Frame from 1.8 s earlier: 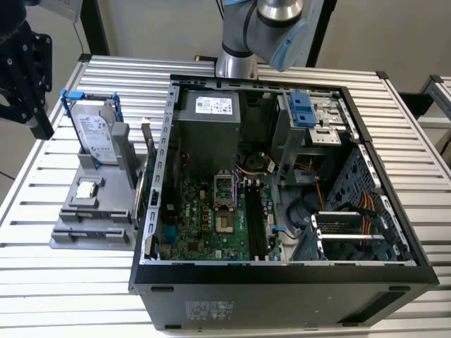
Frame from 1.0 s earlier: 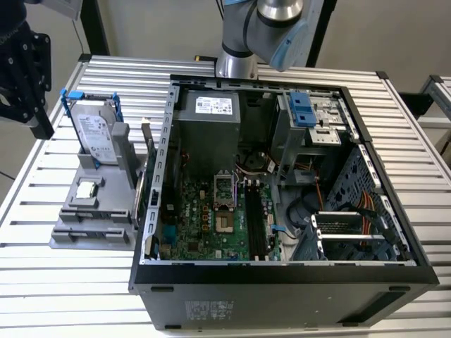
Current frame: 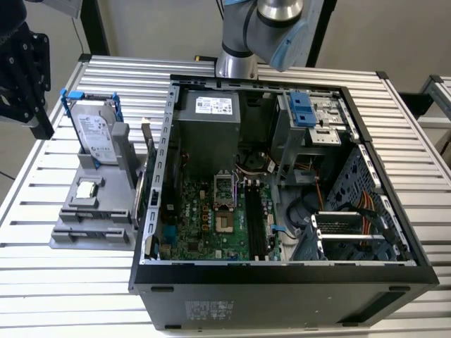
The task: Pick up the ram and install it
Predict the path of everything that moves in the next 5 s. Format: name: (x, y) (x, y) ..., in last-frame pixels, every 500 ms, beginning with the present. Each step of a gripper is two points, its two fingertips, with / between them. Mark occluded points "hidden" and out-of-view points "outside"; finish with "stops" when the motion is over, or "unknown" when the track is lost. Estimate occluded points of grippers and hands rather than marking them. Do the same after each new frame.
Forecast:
black robot gripper: (44, 138)/(46, 134) (44, 138)/(46, 135) (44, 138)/(46, 135) (44, 139)/(46, 135) (44, 139)/(46, 135) (44, 139)/(46, 136) (44, 139)/(46, 136) (44, 139)/(46, 136) (44, 139)/(46, 136) (39, 147)/(50, 126) (37, 151)/(51, 120)

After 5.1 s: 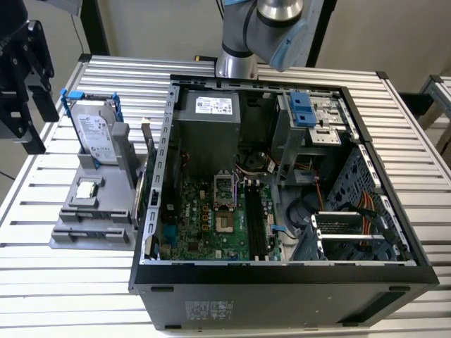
black robot gripper: (37, 151)/(51, 120) (38, 152)/(52, 121) (38, 153)/(53, 122) (39, 155)/(53, 124) (40, 157)/(55, 126) (41, 159)/(56, 129) (44, 161)/(58, 130) (47, 163)/(61, 132) (51, 165)/(64, 134) (53, 166)/(66, 135) (54, 167)/(67, 136)

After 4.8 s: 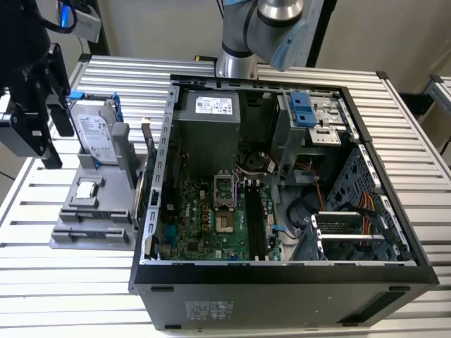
black robot gripper: (54, 166)/(67, 135) (55, 168)/(68, 137) (56, 169)/(69, 138) (57, 170)/(69, 139) (57, 171)/(70, 140) (58, 172)/(71, 141) (59, 174)/(72, 143) (60, 175)/(73, 144) stops

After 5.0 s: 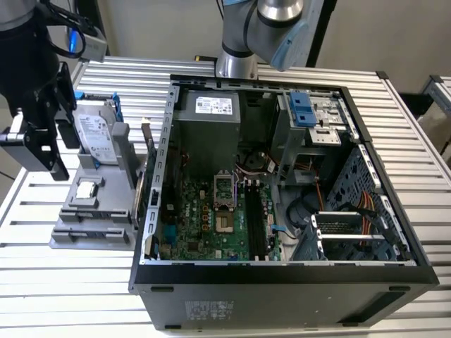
black robot gripper: (61, 178)/(73, 148) (62, 179)/(74, 148) (62, 180)/(74, 149) (63, 181)/(75, 150) (63, 183)/(76, 152) (64, 184)/(76, 153) (65, 185)/(77, 154) (66, 186)/(78, 155) (67, 188)/(79, 157) stops

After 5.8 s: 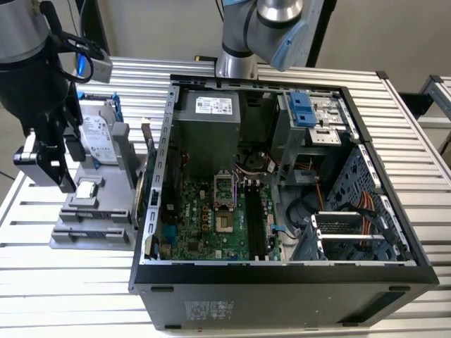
black robot gripper: (68, 191)/(80, 161) (70, 193)/(81, 163) (71, 195)/(81, 165) (72, 197)/(82, 167) (72, 198)/(83, 168) (73, 200)/(83, 170) (73, 203)/(84, 172) (73, 206)/(84, 176) (73, 209)/(84, 179) (74, 211)/(84, 181) (74, 213)/(85, 183)

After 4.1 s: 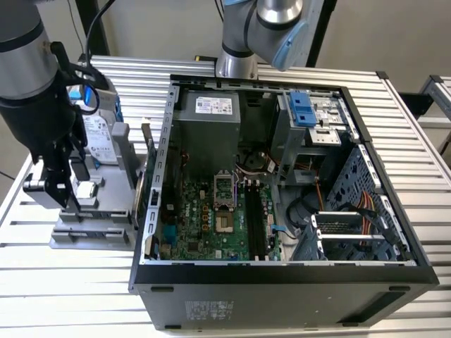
black robot gripper: (73, 210)/(84, 180) (74, 212)/(84, 182) (74, 213)/(85, 183) (75, 215)/(86, 185) (76, 216)/(86, 186) (76, 218)/(87, 188) (77, 220)/(87, 190) (78, 221)/(88, 192) (78, 223)/(88, 194) (79, 225)/(89, 195) (79, 227)/(89, 197)

